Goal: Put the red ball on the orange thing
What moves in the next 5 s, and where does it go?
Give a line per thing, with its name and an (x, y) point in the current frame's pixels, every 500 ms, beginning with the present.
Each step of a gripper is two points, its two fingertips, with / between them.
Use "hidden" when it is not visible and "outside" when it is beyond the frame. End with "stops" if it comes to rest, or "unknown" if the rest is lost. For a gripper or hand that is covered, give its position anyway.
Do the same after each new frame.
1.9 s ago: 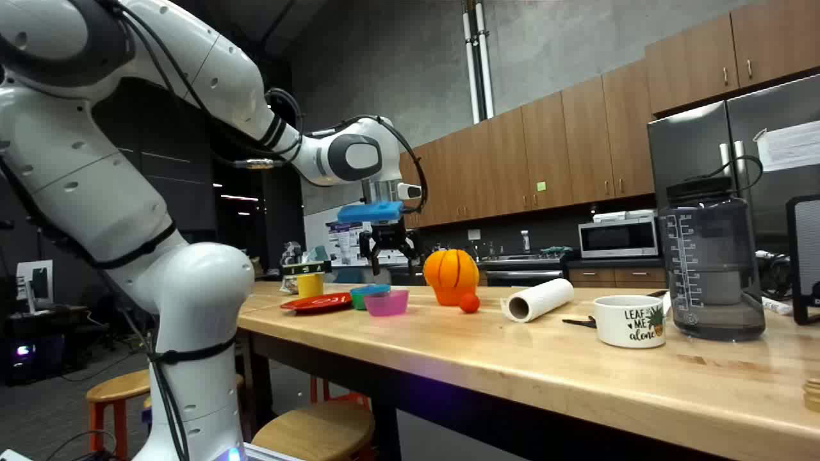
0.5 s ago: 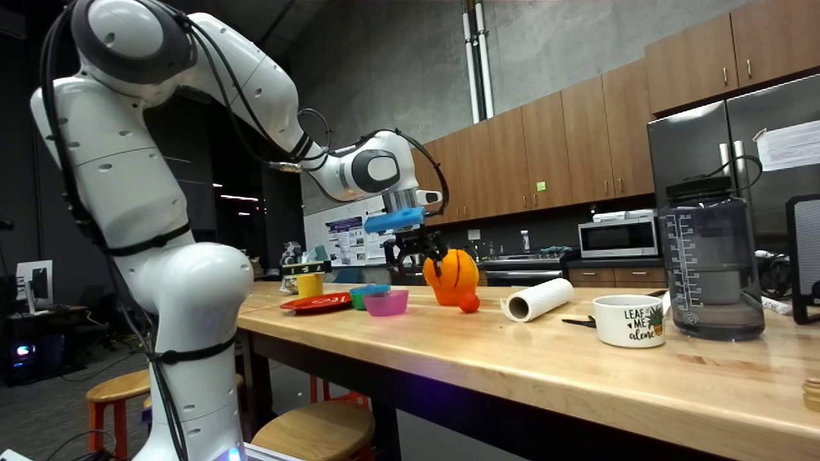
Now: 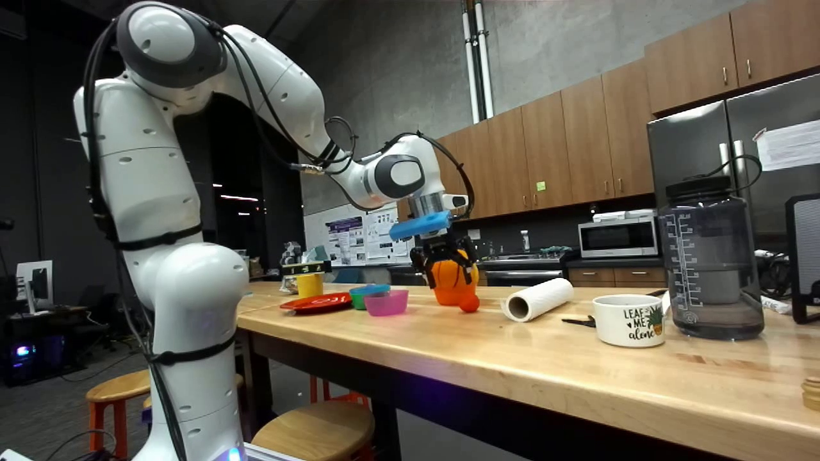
small red ball: (469, 302) (469, 302) (469, 303) (466, 304) (462, 305) (459, 306) (456, 307) (450, 304) (432, 290) (415, 276) (414, 265)
gripper: (468, 284)/(435, 289) (487, 304)/(455, 308) (487, 305)/(474, 307) (487, 305)/(485, 305) (495, 300)/(477, 303) (487, 296)/(455, 300) (473, 304)/(449, 306) (465, 311)/(448, 312) (453, 292)/(437, 294) (425, 278)/(408, 278) (414, 268)/(398, 269)

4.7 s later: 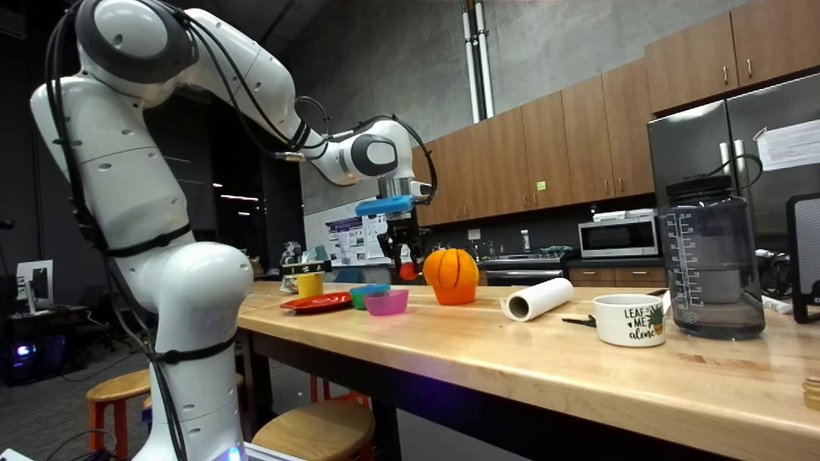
small red ball: (409, 271) (417, 262) (425, 252) (434, 246) (446, 245) (452, 247) (452, 246) (451, 247) (448, 243) stops
gripper: (418, 275)/(401, 275) (416, 262)/(399, 264) (428, 247)/(411, 250) (445, 247)/(429, 250) (459, 243)/(443, 246) (460, 248)/(444, 251) (460, 247)/(444, 250) (459, 248)/(443, 250) (458, 246)/(441, 248) (455, 244)/(438, 246) (451, 248)/(434, 250)

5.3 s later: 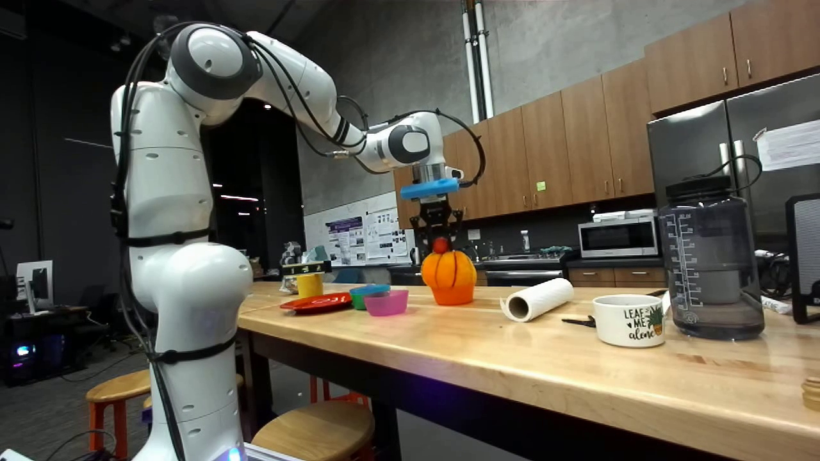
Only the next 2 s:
gripper: (450, 251)/(432, 253) (456, 248)/(424, 251) (455, 240)/(424, 245) (453, 235)/(421, 239) (451, 221)/(420, 226)

